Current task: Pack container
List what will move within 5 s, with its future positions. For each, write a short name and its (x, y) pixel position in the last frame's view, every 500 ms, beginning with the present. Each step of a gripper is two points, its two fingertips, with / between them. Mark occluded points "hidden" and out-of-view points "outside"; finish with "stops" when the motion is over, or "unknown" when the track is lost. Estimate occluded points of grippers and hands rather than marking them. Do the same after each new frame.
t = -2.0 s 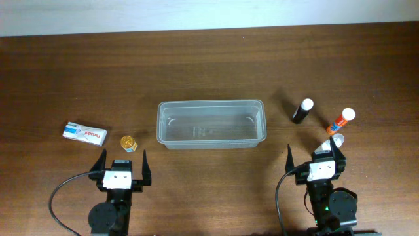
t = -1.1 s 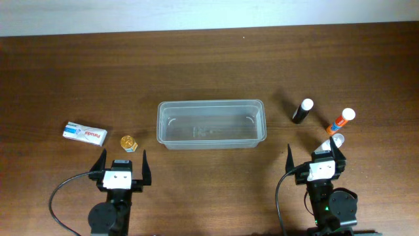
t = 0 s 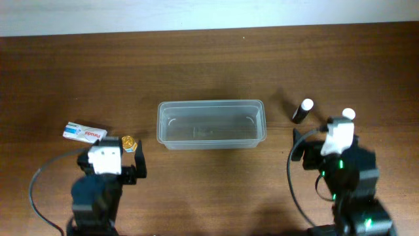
white bottle with clear cap: hidden hidden (328, 146) (328, 146) (329, 147) (281, 121) (258, 119) (253, 127) stops
robot's left gripper: (100, 142)/(139, 143) (112, 131)/(148, 134) (116, 131)/(151, 133) stops
robot's right gripper: (296, 131)/(332, 128) (303, 119)/(340, 123) (325, 134)/(354, 153) (327, 143)/(337, 149) (330, 145)/(334, 147) (286, 120)/(292, 119) (253, 123)/(257, 122) (248, 128)/(266, 121) (282, 80)/(311, 77) (291, 100)/(314, 102) (298, 104)/(304, 105)

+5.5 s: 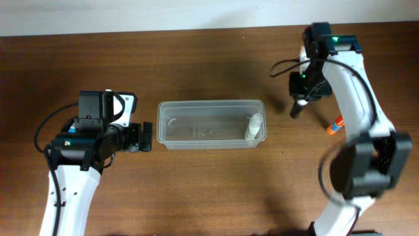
dark bottle with white cap: (299, 107) (267, 107) (253, 112) (252, 116) stops
orange tube with white cap: (340, 121) (340, 121) (340, 121) (340, 121) (340, 121) (340, 121) (323, 116) (293, 107) (264, 98) (245, 100) (241, 104)
robot's right gripper: (297, 99)/(302, 99) (256, 99)/(261, 97) (249, 106)/(254, 105) (244, 111)/(258, 107) (330, 76)/(358, 87) (333, 113)/(357, 127) (337, 120)/(346, 125) (333, 115)/(341, 118) (280, 90)/(289, 89) (241, 103)/(248, 101) (242, 104)/(249, 102)

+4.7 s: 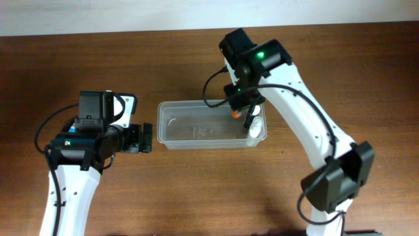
robot's left gripper: (116, 132)/(151, 135) (116, 132)/(151, 135) (116, 132)/(151, 135) (116, 132)/(151, 135) (116, 133)/(151, 135) (99, 138)/(134, 133) (115, 145)/(144, 140) (126, 150)/(137, 148) (141, 113)/(154, 113) (208, 126)/(219, 130) (219, 129)/(233, 136)
robot's right gripper: (239, 105)/(246, 103) (242, 105)/(249, 103) (240, 107)/(250, 104) (238, 107)/(252, 102) (309, 78)/(344, 84) (318, 143)/(348, 155) (311, 154)/(340, 166) stops

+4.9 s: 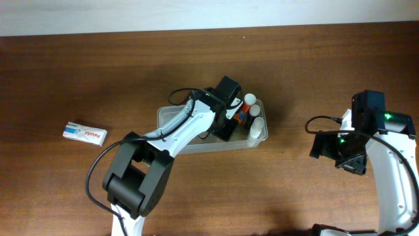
white Panadol box: (85, 134) (85, 134) (85, 134) (85, 134) (85, 135) (86, 136) hidden (187, 135) stops
robot's left gripper: (221, 130)/(231, 135) (208, 127)/(234, 139) (121, 101)/(156, 100) (77, 134)/(101, 112) (87, 148)/(102, 131) (93, 143)/(101, 135) (168, 113)/(180, 119) (186, 125)/(193, 135) (173, 115)/(192, 138) (116, 91)/(153, 96) (85, 107)/(122, 99)
robot's right gripper: (311, 154)/(340, 166) (311, 154)/(340, 166) (311, 154)/(340, 166) (311, 154)/(340, 166) (311, 154)/(340, 166) (311, 154)/(340, 166) (311, 154)/(340, 166) (311, 154)/(340, 166) (311, 154)/(340, 166) (293, 108)/(326, 111) (297, 102)/(333, 103)

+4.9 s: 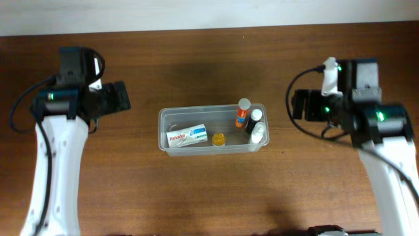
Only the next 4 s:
robot's left gripper: (85, 107)/(121, 98) (91, 154)/(131, 150) (99, 183)/(136, 180) (99, 184)/(136, 181) (99, 184)/(136, 181) (99, 184)/(136, 181) (105, 168)/(141, 166) (102, 151)/(139, 151) (102, 151)/(139, 152)
robot's right gripper: (293, 101)/(328, 102) (305, 153)/(342, 155) (303, 162)/(339, 164) (299, 143)/(334, 142) stops

